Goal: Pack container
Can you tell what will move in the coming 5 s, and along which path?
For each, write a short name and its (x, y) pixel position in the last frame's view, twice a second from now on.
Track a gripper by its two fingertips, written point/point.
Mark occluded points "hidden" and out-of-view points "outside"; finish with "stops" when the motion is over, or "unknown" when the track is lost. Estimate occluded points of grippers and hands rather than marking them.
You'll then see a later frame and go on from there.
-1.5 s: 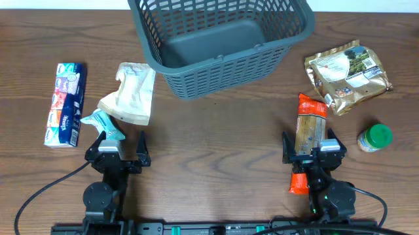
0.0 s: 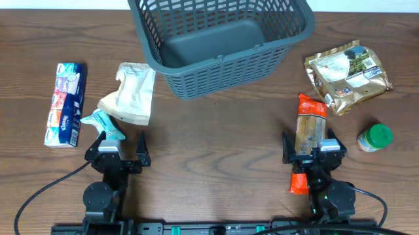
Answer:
grey plastic basket: (221, 42) (221, 42) (221, 42) (221, 42) (221, 42) (221, 42) (221, 42) (222, 42) (224, 44) (228, 45) (231, 47)
robot's left gripper: (107, 132)/(142, 132) (107, 132)/(142, 132) (107, 132)/(142, 132) (103, 122)/(139, 120) (95, 70)/(137, 68) (96, 76)/(128, 77) (72, 79)/(104, 77) (76, 78)/(107, 77) stops
robot's right gripper: (289, 133)/(325, 130) (289, 133)/(325, 130) (289, 132)/(324, 130) (294, 119)/(329, 117) (296, 71)/(338, 67) (312, 29)/(312, 29) (291, 5)/(291, 5) (288, 28)/(288, 28) (289, 41)/(289, 41) (278, 54)/(278, 54) (274, 62)/(274, 62)

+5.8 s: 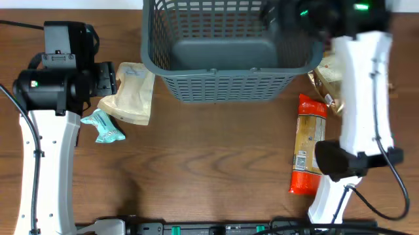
gold foil pouch: (347, 76) (347, 76) (347, 76) (347, 76) (347, 76) (346, 74) (344, 75) (373, 42) (343, 18) (268, 15) (244, 25)
robot's right gripper: (274, 11)/(313, 9) (406, 24)/outside (371, 65)/(388, 95) (347, 78)/(363, 103) (336, 79)/(351, 101) (337, 86)/(344, 97) (339, 90)/(340, 91) (376, 52)/(378, 53) (355, 21)/(357, 22) (276, 5)/(278, 4) (254, 25)/(255, 23)

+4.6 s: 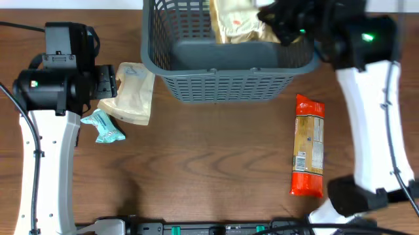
gold foil pouch: (252, 14) (241, 28) (231, 41) (220, 54) stops
orange spaghetti packet: (308, 146) (308, 146) (308, 146) (308, 146) (308, 146) (308, 146) (308, 146) (308, 146) (309, 143) (310, 128) (342, 62)
robot's right gripper: (267, 10)/(269, 9) (251, 31)/(252, 30) (241, 58)/(242, 57) (233, 55)/(249, 43) (320, 9)/(363, 13) (324, 78)/(363, 92) (313, 109)/(346, 123) (298, 123)/(328, 134) (295, 131)/(317, 140) (311, 124)/(311, 125) (371, 41)/(372, 41)

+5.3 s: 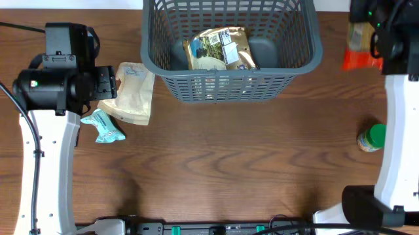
orange spaghetti packet: (365, 14) (287, 2) (234, 37) (229, 63) (230, 67) (231, 70) stops
green-lidded jar: (375, 138) (375, 138) (375, 138) (375, 138) (375, 138) (375, 138) (375, 138) (375, 138) (375, 138) (375, 138) (372, 128)
robot's right gripper: outside outside (215, 46)/(215, 45) (214, 72)/(222, 49) outside (412, 45)/outside (399, 110)/outside (377, 124)/(398, 153) (371, 125)/(391, 153) (361, 131)/(380, 157) (365, 135)/(377, 150)

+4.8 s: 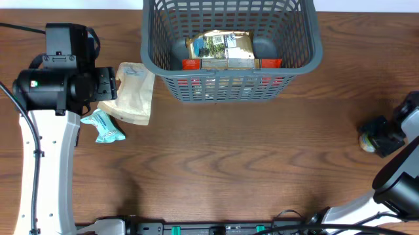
green-lidded jar: (375, 139) (369, 112) (341, 64) (299, 7) (270, 35) (268, 40) (266, 44) stops
robot's left gripper: (76, 84)/(107, 83) (76, 84)/(107, 83) (76, 84)/(107, 83) (76, 84)/(107, 83) (76, 86)/(107, 84) (76, 86)/(107, 85) (71, 87)/(113, 85) (47, 47)/(97, 43) (94, 50)/(130, 57) (113, 73)/(142, 79) (115, 84)/(143, 88)
robot's right gripper: (365, 135)/(377, 151) (357, 130)/(369, 145) (366, 2)/(392, 8) (288, 22)/(312, 10) (266, 39)/(285, 33) (258, 55)/(275, 50) (250, 34)/(280, 26) outside outside outside outside

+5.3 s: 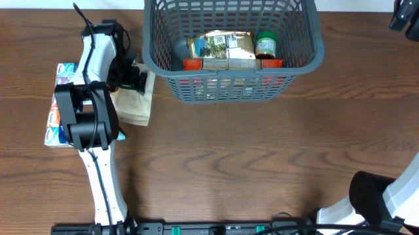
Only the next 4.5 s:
cream paper pouch: (130, 94) (129, 95) (116, 77) (109, 47) hidden (226, 41) (216, 44) (206, 47) stops
robot's left gripper: (116, 89)/(143, 93) (129, 97)/(131, 97) (117, 77)/(119, 77) (95, 38)/(97, 39) outside (221, 30)/(221, 32) (204, 32)/(212, 59) (193, 0)/(208, 36) (39, 29)/(89, 36) (10, 76)/(53, 73)
robot's right gripper: (409, 2)/outside (407, 5)/outside (406, 8)/outside (408, 10)/outside outside (418, 21)/outside (417, 23)/outside stops

